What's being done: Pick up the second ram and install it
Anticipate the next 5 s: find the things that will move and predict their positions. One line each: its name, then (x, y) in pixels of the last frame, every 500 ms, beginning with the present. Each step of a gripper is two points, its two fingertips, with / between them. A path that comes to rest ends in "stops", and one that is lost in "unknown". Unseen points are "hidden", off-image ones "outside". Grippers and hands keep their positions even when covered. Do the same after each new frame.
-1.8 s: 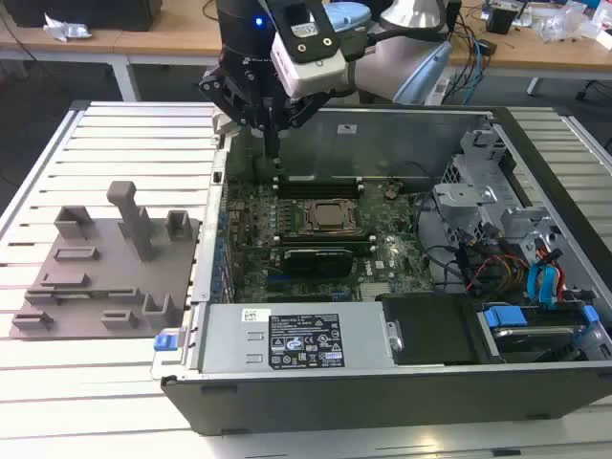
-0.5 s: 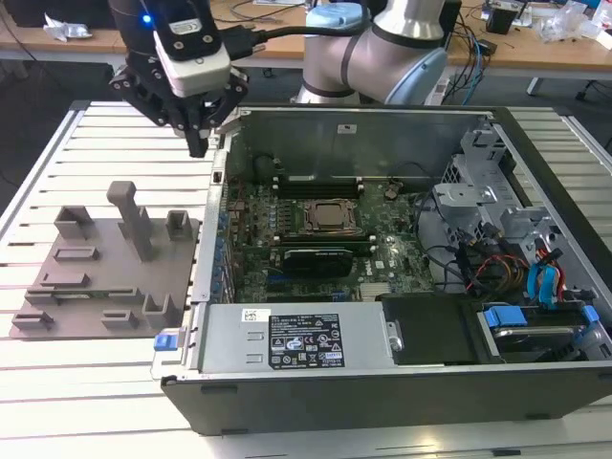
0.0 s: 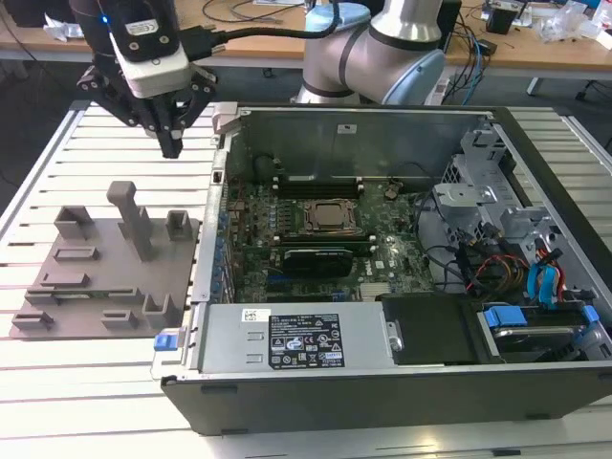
gripper: (177, 152)/(177, 152) (159, 153)/(159, 153) (145, 155)/(144, 155) (134, 156)/(134, 156) (123, 159)/(123, 159) (113, 163)/(113, 163) (102, 168)/(102, 168) (91, 174)/(91, 174) (74, 187)/(74, 187) (69, 196)/(68, 196) (63, 209)/(63, 209)

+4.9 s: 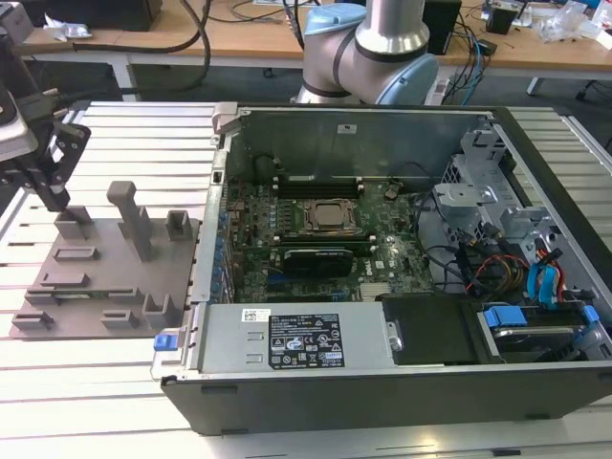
gripper: (63, 207)/(63, 207) (64, 227)/(64, 227) stops

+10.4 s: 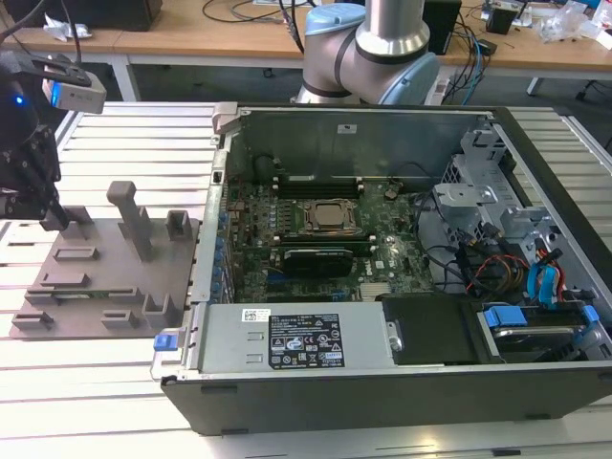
gripper: (63, 223)/(63, 223) (63, 222)/(62, 224) (66, 218)/(61, 232) (65, 225)/(60, 238) (66, 227)/(61, 240) (68, 231)/(63, 245) (69, 235)/(64, 248) (70, 238)/(65, 251) (71, 242)/(66, 256) (72, 248)/(66, 262) (73, 257)/(67, 270)

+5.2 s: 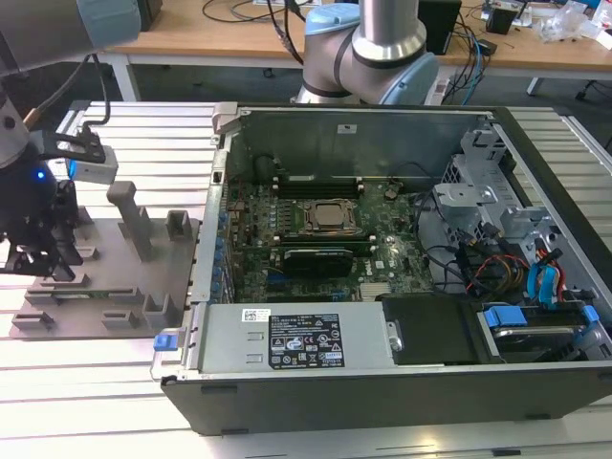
green RAM stick: (81, 296) (81, 296) (81, 296) (81, 296) (81, 296) (81, 296) (81, 295) (80, 295) (80, 295) (78, 291) (74, 286)
gripper: (76, 262)/(69, 275) (78, 269)/(72, 282) (82, 275)/(76, 287) (86, 280)/(79, 293) (88, 285)/(82, 298) (90, 289)/(85, 301) (90, 289)/(85, 301) (88, 293)/(87, 296) (88, 293)/(87, 296) (88, 293)/(87, 296) (83, 286)/(82, 289)

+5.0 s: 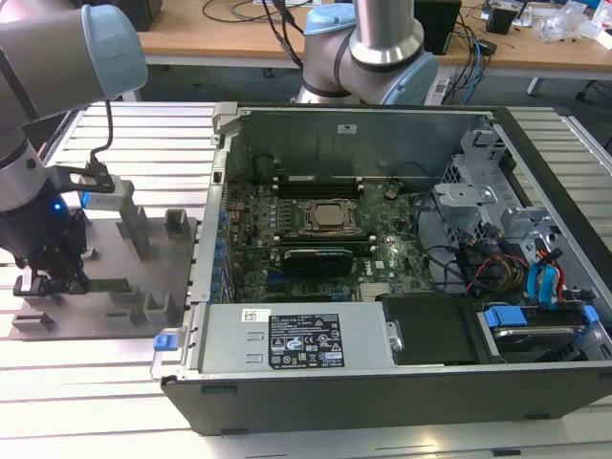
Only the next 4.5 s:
green RAM stick: (74, 286) (71, 283) (68, 279) (65, 274) (62, 269) (57, 261) (51, 253) (45, 246) (38, 237) (32, 229)
gripper: (83, 286)/(82, 289) (80, 281)/(79, 283) (78, 278)/(77, 281) (74, 273)/(73, 276) (70, 267)/(69, 270) (66, 261)/(65, 264) (59, 251)/(58, 254) (55, 245)/(54, 248) (49, 236)/(47, 239) (44, 229)/(42, 231)

